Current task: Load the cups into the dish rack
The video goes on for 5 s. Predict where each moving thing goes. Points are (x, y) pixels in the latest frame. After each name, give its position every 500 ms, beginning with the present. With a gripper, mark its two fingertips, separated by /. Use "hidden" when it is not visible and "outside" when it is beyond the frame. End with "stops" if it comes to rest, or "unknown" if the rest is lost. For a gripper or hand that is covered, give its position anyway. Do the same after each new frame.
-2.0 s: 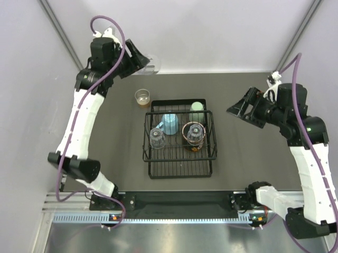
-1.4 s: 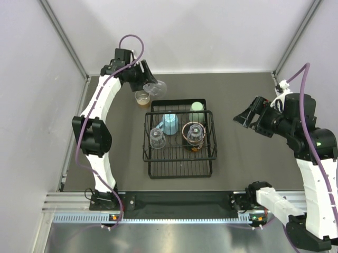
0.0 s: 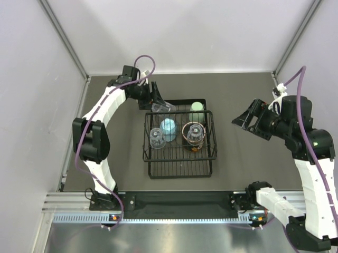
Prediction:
clear glass tumbler: (164, 109) (162, 112) (160, 114) (156, 114) (158, 116) (157, 115) (158, 114) (158, 114) (160, 116) stops
light blue mug: (167, 130) (167, 132) (166, 135) (166, 137) stops
robot's left gripper: (155, 109)/(165, 105) (152, 112)/(163, 108) (153, 115)/(163, 111) (149, 113)/(161, 110) (153, 113)/(165, 112) (151, 116)/(164, 115) (152, 117)/(165, 116) (152, 115)/(166, 114) (151, 111)/(166, 110) (128, 89)/(142, 82) (130, 97)/(141, 91)
robot's right gripper: (234, 121)/(248, 128) (231, 121)/(245, 127) (231, 122)/(244, 128) (230, 122)/(243, 129) (230, 123)/(244, 130) (230, 124)/(243, 131) (229, 125)/(243, 131) (229, 124)/(242, 131) (228, 122)/(241, 129) (227, 122)/(241, 129) (230, 121)/(244, 128)

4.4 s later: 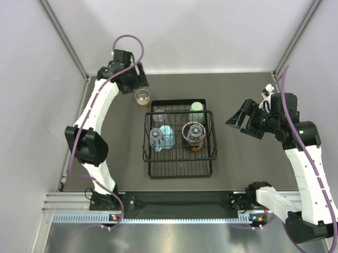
cream cup with brown band: (143, 99) (143, 99) (143, 99) (145, 97) (143, 77) (154, 63) (155, 69) (157, 77) (159, 82) (157, 80) (176, 65)
robot's left gripper: (133, 91)/(147, 86) (129, 95)/(140, 88) (133, 101)/(140, 97) (138, 98)/(138, 98) (135, 76)/(135, 76) (145, 59)/(145, 59) (146, 70)/(146, 70) (149, 80)/(149, 80) (151, 83)/(151, 83) (154, 90)/(152, 85) (147, 97)/(153, 90)
robot's right gripper: (227, 122)/(241, 129) (229, 122)/(243, 129) (232, 120)/(248, 127) (238, 121)/(257, 131) (232, 117)/(251, 122) (217, 91)/(225, 95) (194, 86)/(194, 87) (177, 80)/(176, 81) (163, 82)/(162, 84) (158, 80)/(158, 82) (174, 66)/(181, 68)

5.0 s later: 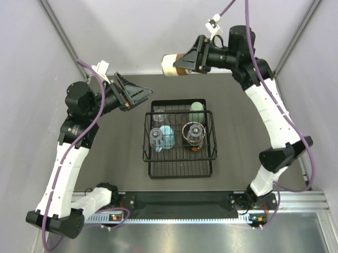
cream cup with brown band: (176, 65) (185, 79) (179, 94) (179, 104) (179, 113) (179, 115) (179, 117) stops
robot's left gripper: (147, 97)/(153, 90) (143, 106)/(152, 100) (141, 109)/(151, 103) (141, 110)/(151, 104) (142, 110)/(152, 104) (142, 111)/(152, 105) (142, 112)/(152, 106) (141, 112)/(151, 106) (141, 113)/(151, 106) (143, 115)/(152, 108) (148, 120)/(156, 112)
robot's right gripper: (174, 65)/(181, 68) (182, 79)/(193, 78) (174, 94)/(186, 91) (175, 103)/(186, 99) (173, 113)/(185, 109) (173, 117)/(184, 113) (175, 120)/(186, 116) (174, 121)/(187, 116) (172, 120)/(187, 115) (173, 106)/(191, 100) (198, 82)/(221, 79)

